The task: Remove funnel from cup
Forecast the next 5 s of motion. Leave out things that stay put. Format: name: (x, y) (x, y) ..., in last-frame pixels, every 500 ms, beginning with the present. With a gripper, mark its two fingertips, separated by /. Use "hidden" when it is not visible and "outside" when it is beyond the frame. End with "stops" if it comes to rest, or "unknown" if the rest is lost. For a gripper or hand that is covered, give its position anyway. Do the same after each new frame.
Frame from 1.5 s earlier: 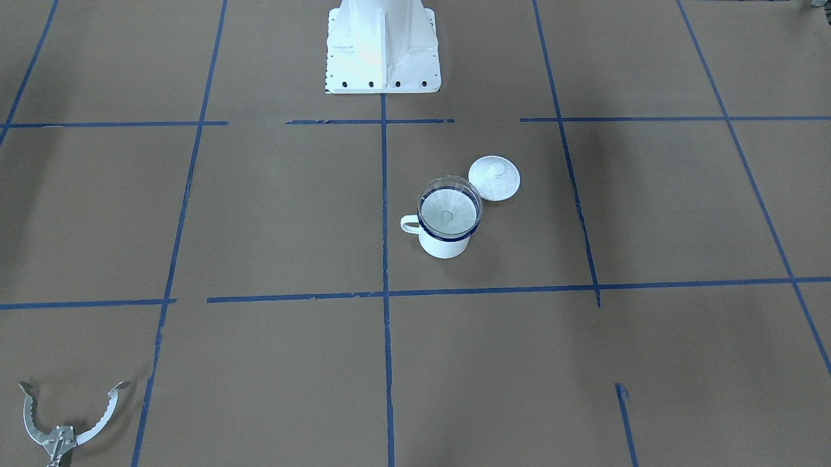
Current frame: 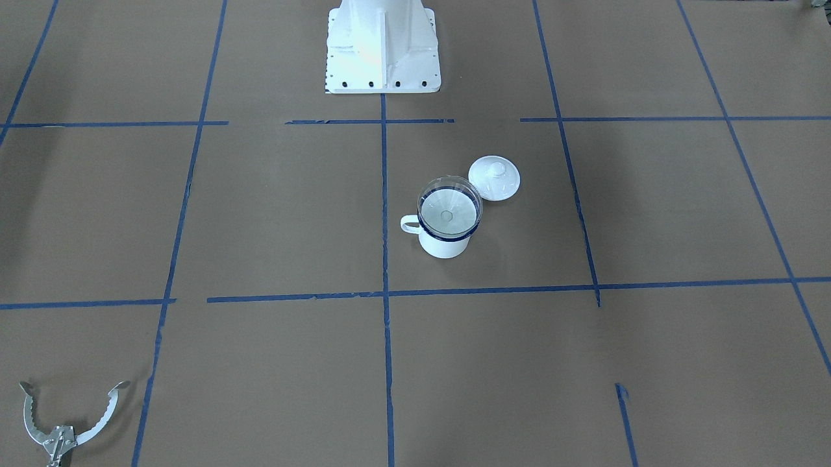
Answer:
clear plastic funnel: (449, 210) (449, 210) (449, 210) (449, 210) (449, 210) (449, 210) (451, 211) (452, 212) (467, 226) (482, 241) (498, 262)
robot's left gripper: outside outside (729, 248)/(667, 234) (539, 213)/(485, 220) (464, 207)/(415, 223) (447, 211)/(408, 224) (434, 217)/(418, 223) (426, 219)/(424, 219) (422, 194)/(420, 195) (449, 189)/(447, 189) (480, 279)/(478, 280)

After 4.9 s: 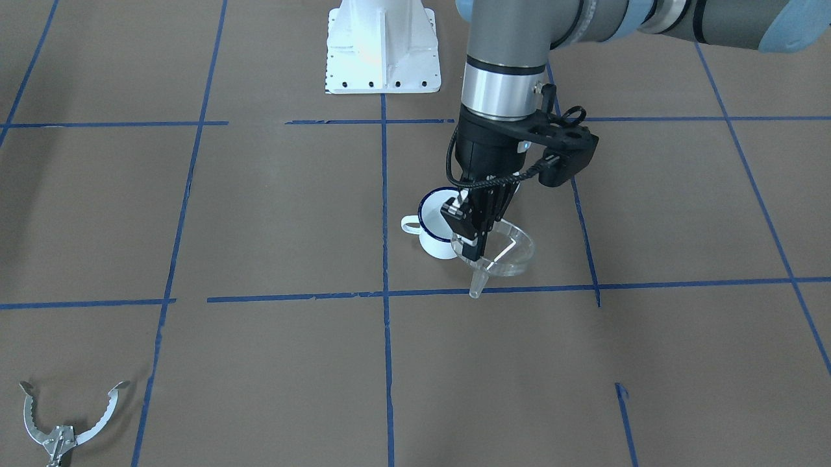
clear plastic funnel: (493, 253) (516, 294) (538, 336) (555, 369) (549, 373) stops
robot's left gripper: (473, 254)/(471, 255) (523, 365)/(523, 366) (558, 377)/(558, 379) (554, 374)/(553, 375) (551, 371)/(550, 375) (545, 356)/(533, 372) (555, 263)/(514, 273) (564, 195)/(513, 199) (524, 166)/(478, 167) (520, 168)/(477, 167) (518, 175)/(480, 174)

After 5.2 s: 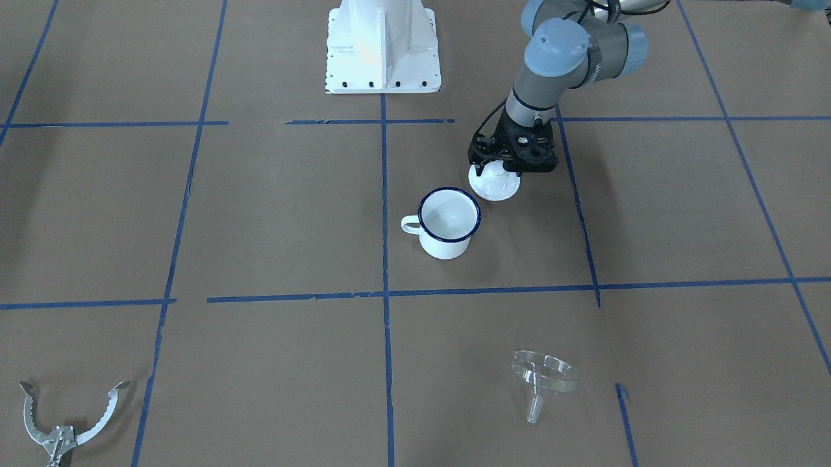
white round lid: (493, 178) (493, 178) (494, 177) (495, 174) (496, 171) (483, 188) (468, 210) (458, 217) (454, 213) (449, 209) (449, 208)
robot's left gripper: (516, 175)/(480, 174) (516, 174)/(481, 174) (510, 174)/(486, 174) (510, 165)/(495, 166) (508, 158)/(491, 159) (498, 189)/(480, 193) (477, 209)/(458, 213) (468, 206)/(451, 210) (463, 201)/(445, 205) stops

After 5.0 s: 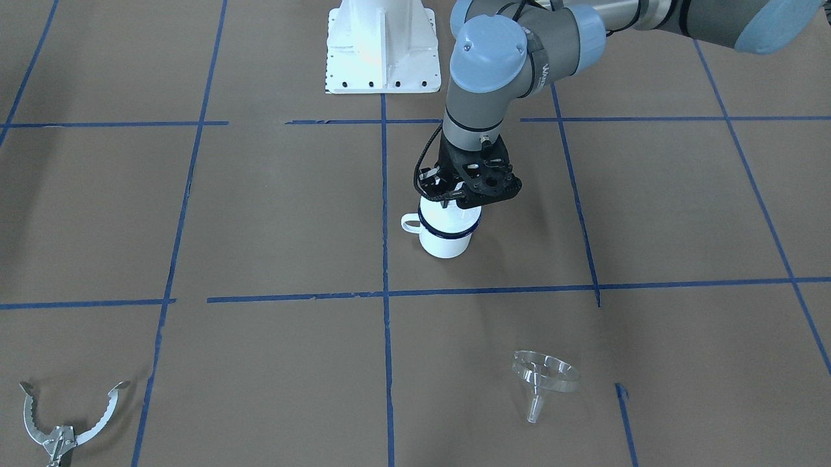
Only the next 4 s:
robot's left gripper: (463, 200)/(445, 204) (461, 200)/(444, 205) (473, 195)/(431, 207) (484, 195)/(437, 206) (532, 197)/(480, 202) (774, 233)/(705, 223) outside outside outside

